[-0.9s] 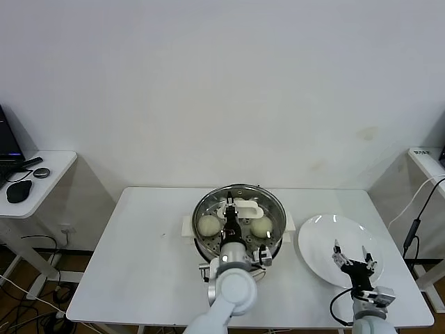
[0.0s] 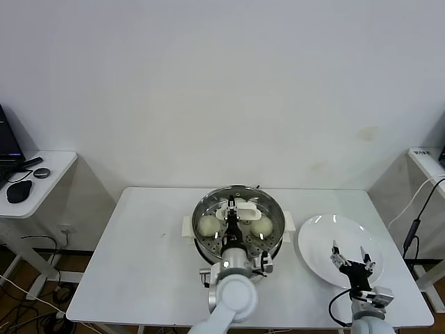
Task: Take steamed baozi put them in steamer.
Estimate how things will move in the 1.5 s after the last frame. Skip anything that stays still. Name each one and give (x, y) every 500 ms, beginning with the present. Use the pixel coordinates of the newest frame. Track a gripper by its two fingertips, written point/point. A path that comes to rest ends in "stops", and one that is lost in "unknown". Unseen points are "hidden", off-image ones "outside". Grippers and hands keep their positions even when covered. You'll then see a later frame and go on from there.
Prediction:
robot's left gripper: (233, 197)/(233, 202) (230, 198)/(236, 217) (173, 197)/(196, 217) (141, 241)/(172, 252)
robot's right gripper: (364, 247)/(339, 240) (362, 247)/(336, 241) (347, 251)/(321, 248) (339, 260)/(312, 258)

